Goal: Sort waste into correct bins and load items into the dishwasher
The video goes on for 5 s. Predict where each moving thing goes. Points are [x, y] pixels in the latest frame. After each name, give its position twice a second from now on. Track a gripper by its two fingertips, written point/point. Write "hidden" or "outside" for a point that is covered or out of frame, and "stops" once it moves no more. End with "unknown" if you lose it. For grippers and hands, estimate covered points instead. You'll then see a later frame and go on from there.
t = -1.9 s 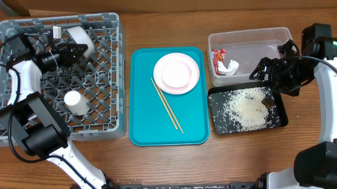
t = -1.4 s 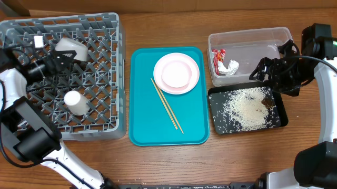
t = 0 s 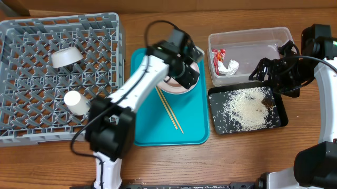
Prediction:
pink bowl: [176, 73] [176, 73] [176, 73] [147, 62] [110, 48] [90, 46] [87, 54] stops
wooden chopstick: [164, 103] [164, 103] [164, 103] [164, 103] [164, 103] [164, 103] [164, 103] [164, 103] [164, 103] [160, 104] [149, 101]
wooden chopstick: [170, 108] [170, 108] [170, 108] [170, 108] [170, 108] [170, 108] [170, 108] [170, 108] [170, 108] [165, 110] [152, 107]
robot's left gripper: [183, 74]/[195, 83] [181, 83]/[186, 87] [181, 85]/[181, 85] [142, 36]/[143, 36] [100, 37]/[100, 37] [86, 46]/[86, 41] [70, 44]/[80, 36] [125, 78]/[148, 67] [154, 108]/[177, 99] [162, 115]/[170, 112] [151, 111]/[151, 110]

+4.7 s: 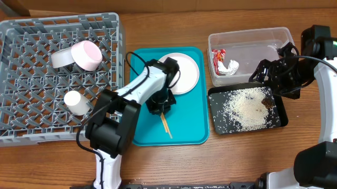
wooden chopstick: [158, 104] [145, 101] [138, 102] [138, 102] [139, 102] [141, 101] [141, 101] [138, 101] stops
wooden chopstick: [162, 111] [148, 106] [142, 107] [142, 107] [142, 107] [144, 106] [145, 106] [144, 108] stops
robot's left gripper: [161, 115]/[162, 114] [148, 109]/[148, 108] [140, 93]/[143, 92] [136, 105]/[146, 102] [139, 109]/[148, 107] [139, 110]/[149, 108] [143, 110]/[145, 109] [144, 106]/[145, 106] [142, 105]/[147, 104] [141, 110]/[148, 108] [144, 109]/[144, 109]

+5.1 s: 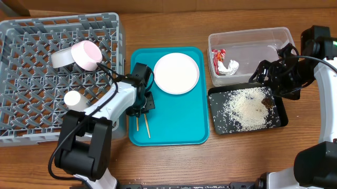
wooden chopstick: [136, 102] [134, 81] [103, 77] [107, 79] [111, 82] [113, 83] [113, 83] [112, 84] [111, 86] hidden hidden
wooden chopstick: [144, 110] [136, 102] [136, 102] [136, 102] [136, 102] [137, 98] [139, 87] [115, 69] [113, 78] hidden [113, 78]
robot's left gripper: [144, 111]/[144, 111] [132, 78]/[132, 78] [101, 74]/[110, 72] [122, 81]/[134, 80] [137, 110]/[149, 108] [139, 114]/[142, 114] [141, 98]/[141, 98] [111, 77]/[112, 77] [114, 80]/[119, 79] [133, 101]/[133, 101] [124, 116]/[124, 116]

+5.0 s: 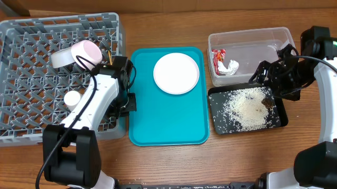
pale pink plate: [176, 74] [176, 74] [176, 74] [169, 69] [152, 57] [134, 45] [121, 44] [116, 56] [114, 60] stops
robot's left gripper: [124, 116]/[124, 116] [120, 117]/[120, 117] [151, 66]/[164, 68] [186, 81]/[195, 86] [183, 95]/[183, 95] [180, 60]/[180, 60] [132, 44]/[132, 44] [118, 53]/[122, 50] [87, 60]/[111, 55] [77, 79]/[105, 72] [82, 94]/[113, 97]
robot's right gripper: [250, 83]/[273, 94] [250, 83]/[273, 94] [250, 83]/[273, 94] [250, 83]/[273, 94] [250, 83]/[273, 94] [250, 83]/[273, 94] [250, 83]/[273, 94] [250, 83]/[273, 94] [245, 66]/[268, 73] [231, 62]/[256, 64] [251, 79]/[280, 80]

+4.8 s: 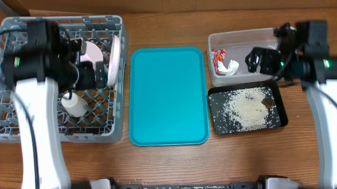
robot's left gripper: [78, 83]/[108, 80] [90, 118]/[121, 125] [93, 128]/[123, 134] [93, 128]/[124, 135] [93, 128]/[124, 135] [93, 128]/[124, 135] [93, 128]/[124, 135] [90, 125]/[121, 132] [105, 106]/[134, 116] [109, 108]/[136, 116] [109, 108]/[136, 116]
robot's right gripper: [247, 61]/[275, 65] [259, 102]/[291, 103] [259, 109]/[290, 111] [265, 99]/[300, 97] [247, 104]/[277, 100] [243, 108]/[271, 104] stops

